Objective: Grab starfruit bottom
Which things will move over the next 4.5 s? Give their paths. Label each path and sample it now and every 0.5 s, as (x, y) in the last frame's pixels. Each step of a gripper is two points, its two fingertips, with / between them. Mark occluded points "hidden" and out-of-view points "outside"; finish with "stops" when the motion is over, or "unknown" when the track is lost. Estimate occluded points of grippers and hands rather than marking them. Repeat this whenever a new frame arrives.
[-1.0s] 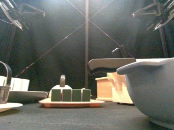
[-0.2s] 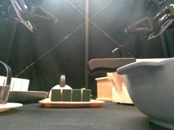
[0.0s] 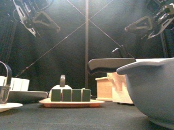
yellow-green starfruit piece: hidden hidden hidden hidden hidden (68, 92) (68, 91) (68, 91) (68, 91) (69, 85)
left gripper: (60, 29)/(58, 32) (63, 52)/(65, 60) (67, 75)/(66, 76) (64, 82)/(67, 82) (62, 89)/(69, 88) (61, 91)/(68, 90) (61, 91)/(69, 90) (62, 94)/(70, 92) (64, 93)/(68, 92) (66, 89)/(69, 86)
right gripper: (125, 29)/(126, 31) (124, 31)/(125, 34) (124, 32)/(125, 34) (124, 33)/(125, 35) (124, 33)/(125, 36) (123, 34)/(125, 36) stops

